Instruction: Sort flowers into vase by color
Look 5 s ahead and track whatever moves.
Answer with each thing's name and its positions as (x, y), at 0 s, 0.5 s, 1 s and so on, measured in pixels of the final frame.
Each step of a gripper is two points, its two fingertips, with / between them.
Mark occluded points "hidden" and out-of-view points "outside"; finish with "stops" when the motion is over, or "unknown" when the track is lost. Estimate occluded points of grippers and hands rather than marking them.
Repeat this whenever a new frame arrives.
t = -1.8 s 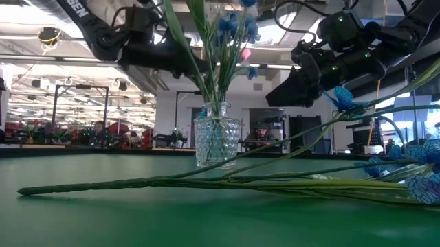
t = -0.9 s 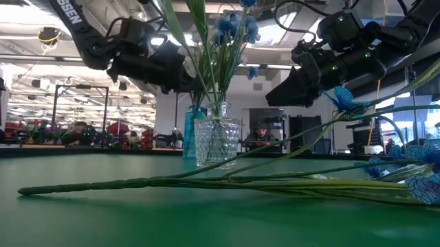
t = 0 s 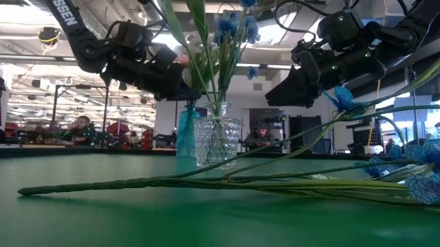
robot's left gripper: (198, 97)/(200, 96) (196, 100)/(201, 99) (194, 100)/(199, 99) (181, 94)/(186, 92) (163, 94)/(167, 92) (139, 104)/(139, 97) (114, 89)/(104, 74) (118, 120)/(98, 89) (120, 130)/(95, 86) (43, 64)/(32, 51) outside

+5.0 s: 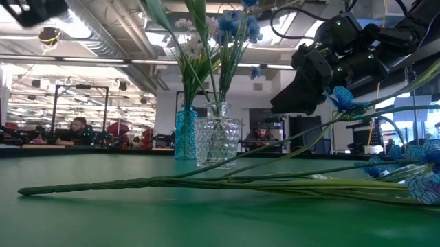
blue flower stem: (309, 172) (309, 172) (309, 172) (309, 172) (309, 172) (310, 170) (315, 114) hidden hidden hidden hidden
robot's left gripper: outside outside outside outside (219, 168)/(233, 172) (203, 197)/(208, 205) (171, 159)/(171, 159) outside outside outside outside
robot's right gripper: (271, 104)/(272, 112) (273, 107)/(273, 115) (274, 110)/(275, 117) (274, 109)/(275, 117) (275, 110)/(275, 117) (276, 111)/(276, 119) (278, 115)/(279, 122) (281, 116)/(281, 124) (280, 115)/(280, 124) (278, 112)/(278, 121) (277, 111)/(277, 120)

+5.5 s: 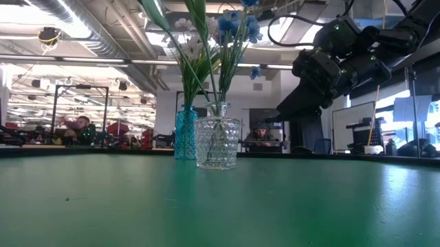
blue flower stem: hidden hidden (186, 3) (197, 11) (214, 22) (225, 35) (237, 48) (235, 50) (225, 50) (219, 52) (217, 51)
robot's left gripper: outside outside outside (188, 6)/(188, 6) (226, 24)/(226, 24) (231, 55)/(231, 55) (230, 89)/(230, 87) (230, 93)/(230, 87) (220, 92)/(219, 82) (217, 88)/(216, 78) (219, 95)/(220, 86)
robot's right gripper: (277, 111)/(278, 120) (277, 110)/(278, 120) (273, 103)/(273, 114) (271, 101)/(272, 111) stops

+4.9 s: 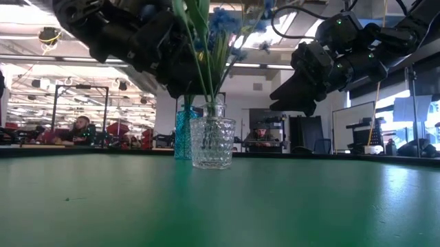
robot's left gripper: (219, 94)/(219, 85) (218, 98)/(219, 86) (216, 98)/(217, 87) (211, 97)/(213, 86) (215, 86)/(219, 74) (204, 81)/(206, 68) (178, 69)/(180, 56) (150, 23)/(150, 10) (140, 33)/(140, 27) (120, 20)/(119, 14) (115, 44)/(115, 43)
robot's right gripper: (270, 99)/(271, 109) (270, 99)/(271, 109) (270, 99)/(271, 109) (270, 99)/(271, 109) (270, 99)/(271, 109) (270, 99)/(271, 109) (270, 99)/(271, 110) (276, 87)/(275, 98) (311, 52)/(310, 63) (355, 16)/(351, 30) (342, 63)/(338, 75)

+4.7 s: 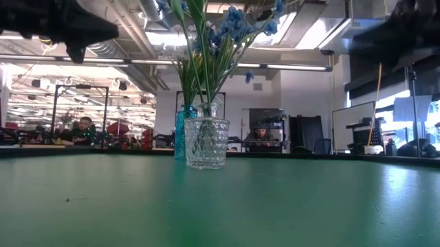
robot's left gripper: (118, 32)/(117, 28) (114, 50)/(114, 50) (113, 54)/(113, 54) (114, 49)/(114, 49) (116, 46)/(116, 46) (112, 34)/(112, 33) (102, 26)/(101, 26) (93, 35)/(93, 35) (85, 32)/(84, 32) (106, 43)/(106, 43) (118, 65)/(118, 65)
robot's right gripper: (354, 36)/(350, 49) (340, 70)/(337, 83) (341, 71)/(337, 83) (346, 65)/(346, 65) (346, 50)/(345, 53) (352, 30)/(350, 32) (355, 34)/(353, 36) (341, 68)/(339, 70) (340, 74)/(339, 76) stops

